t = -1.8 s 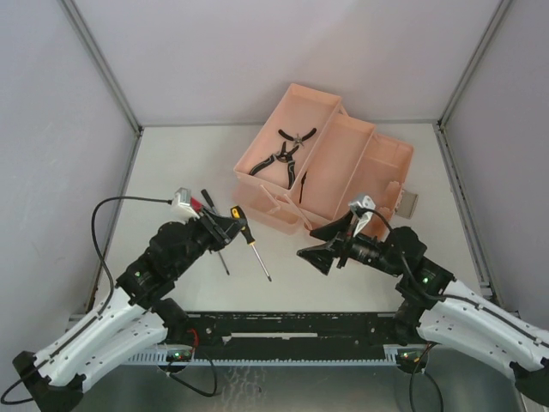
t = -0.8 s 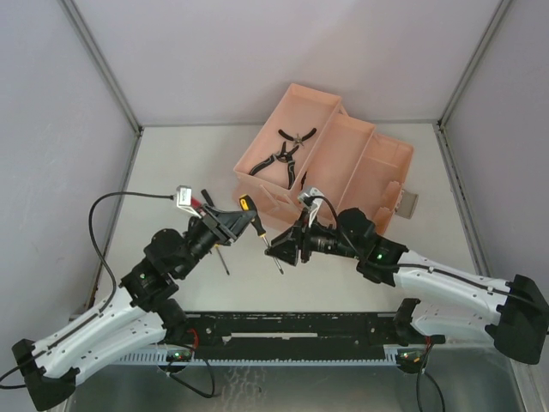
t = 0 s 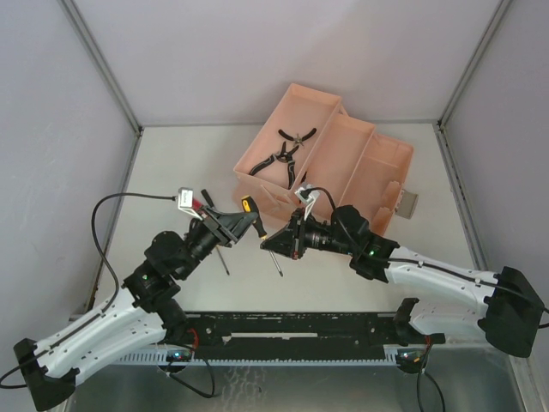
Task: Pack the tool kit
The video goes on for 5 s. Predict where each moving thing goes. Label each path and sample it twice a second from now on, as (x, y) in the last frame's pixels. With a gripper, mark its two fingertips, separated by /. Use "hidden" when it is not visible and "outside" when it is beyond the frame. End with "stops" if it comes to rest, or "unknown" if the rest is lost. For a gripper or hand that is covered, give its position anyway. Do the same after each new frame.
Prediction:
black and yellow screwdriver: (261, 233) (298, 217) (335, 202) (354, 201) (365, 201) (346, 192) (327, 184) (311, 176) stops
robot's left gripper: (252, 212)/(255, 212) (244, 218)/(260, 217) (221, 220)/(241, 218) (186, 227)/(213, 217) (186, 237)/(212, 224) (182, 245)/(207, 231) (181, 247)/(206, 233) (182, 248)/(207, 234) (186, 245)/(212, 231) (177, 240)/(198, 223) (182, 225)/(197, 213)
robot's right gripper: (263, 243)/(263, 243) (282, 228)/(282, 228) (330, 212)/(330, 212) (351, 211)/(351, 211) (360, 209)/(360, 209) (342, 183)/(342, 183) (319, 177)/(319, 177) (303, 180)/(309, 184) (315, 177)/(324, 182) (343, 202)/(352, 204) (352, 205)/(362, 208)

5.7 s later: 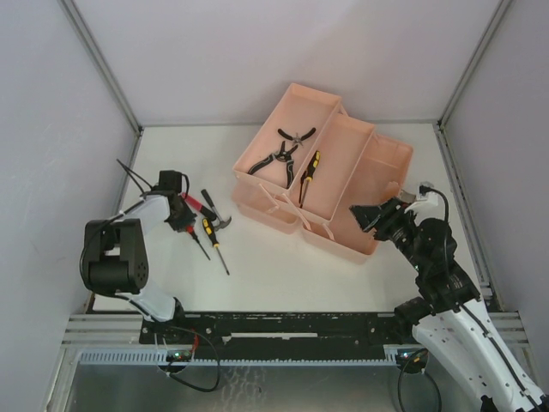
red screwdriver: (196, 238) (195, 238) (194, 238) (195, 237) (212, 233) (237, 236) (246, 235) stops
robot's left gripper: (187, 228)/(190, 226) (184, 231)/(191, 227) (186, 232)/(191, 229) (182, 227)/(186, 224) (200, 220)/(204, 216) (230, 218)/(233, 216) (239, 218)/(242, 216) (241, 215)/(243, 214) (239, 217)/(241, 216) (234, 217)/(236, 217) (233, 217)/(235, 216)
robot's right gripper: (353, 206)/(363, 210) (357, 207)/(367, 210) (357, 207)/(367, 211) (341, 212)/(352, 212) (314, 230)/(322, 222) (291, 248)/(300, 236) (269, 255)/(276, 244) (258, 255)/(262, 248) (249, 248)/(250, 246) (245, 248)/(245, 246) (246, 248)/(246, 248)

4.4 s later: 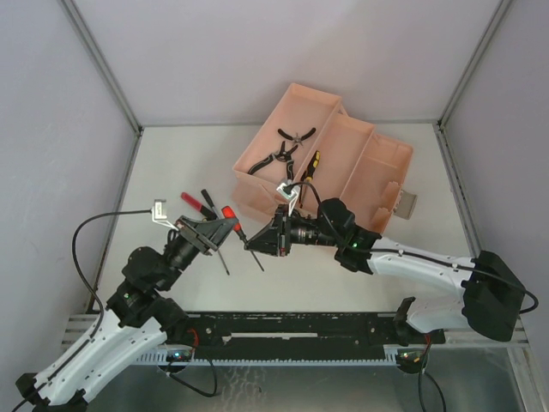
red screwdriver: (242, 236) (240, 235) (276, 210) (334, 180) (325, 177) (318, 180) stops
robot's left gripper: (234, 217)/(236, 217) (233, 217)/(234, 216) (229, 225)/(242, 219) (213, 228)/(230, 220) (203, 236)/(224, 226) (201, 239)/(222, 229) (200, 240)/(223, 229) (197, 240)/(223, 228) (184, 236)/(210, 221) (184, 234)/(210, 220) (193, 230)/(218, 219)
robot's right gripper: (245, 247)/(246, 246) (245, 249)/(245, 249) (270, 223)/(270, 223) (329, 192)/(329, 192) (321, 185)/(321, 185) (318, 188)/(318, 189) (315, 182)/(320, 185) (324, 183)/(331, 186) (335, 208)/(347, 206) (344, 212)/(360, 208) (344, 211)/(364, 207)

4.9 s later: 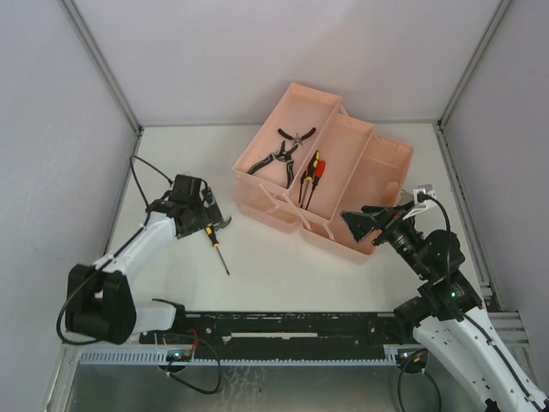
robot's left gripper: (192, 231)/(218, 219) (196, 229)/(213, 221) (199, 230)/(212, 224) (201, 228)/(212, 223) (202, 228)/(213, 223) (201, 231)/(211, 225) (203, 231)/(210, 226) (198, 235)/(205, 230) (191, 231)/(198, 225) (192, 232)/(199, 226) (210, 226)/(215, 223)
robot's right gripper: (344, 211)/(362, 207) (347, 211)/(367, 208) (344, 211)/(364, 208) (345, 211)/(365, 209) (346, 211)/(367, 209) (347, 211)/(368, 209) (347, 211)/(368, 209) (343, 213)/(363, 210) (331, 224)/(348, 212) (313, 242)/(327, 224) (295, 258)/(303, 238)

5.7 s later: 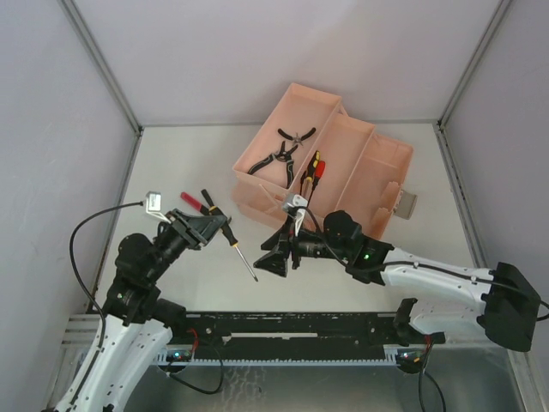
black and yellow screwdriver: (232, 241) (234, 241) (235, 241) (236, 240) (243, 234) (267, 223) (309, 209) (351, 195) (338, 178) (332, 177) (328, 181)
robot's left gripper: (220, 215)/(224, 214) (222, 215)/(225, 214) (223, 215)/(226, 214) (222, 214)/(226, 213) (223, 219)/(233, 215) (217, 222)/(231, 221) (210, 224)/(227, 222) (184, 234)/(208, 225) (171, 239)/(195, 229) stops
robot's right gripper: (254, 264)/(260, 249) (239, 263)/(244, 253) (237, 256)/(239, 253) (239, 251)/(239, 251) (245, 244)/(245, 244) (269, 229)/(269, 229) (328, 210)/(328, 210) (347, 204)/(347, 204) (335, 181)/(335, 181) (328, 184)/(328, 184) (326, 187)/(326, 187)

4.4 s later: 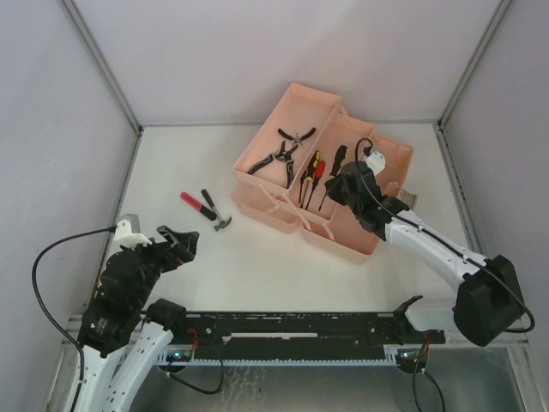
black and yellow screwdriver: (333, 176) (329, 180) (328, 182) (329, 185) (332, 186) stops
robot's left gripper: (171, 241)/(196, 231) (172, 241)/(197, 232) (172, 242)/(198, 233) (176, 243)/(201, 232) (179, 247)/(204, 232) (174, 212)/(201, 199) (176, 205)/(198, 194) (181, 212)/(199, 200) (185, 210)/(201, 199) (188, 209)/(198, 201) (195, 210)/(205, 202)
robot's right gripper: (329, 183)/(329, 183) (327, 187)/(327, 187) (323, 186)/(326, 188) (333, 187)/(336, 189) (331, 226)/(341, 220) (342, 228)/(353, 221) (357, 219)/(373, 215) (361, 216)/(380, 217) (366, 216)/(385, 219) (367, 216)/(386, 220) (372, 216)/(390, 222)

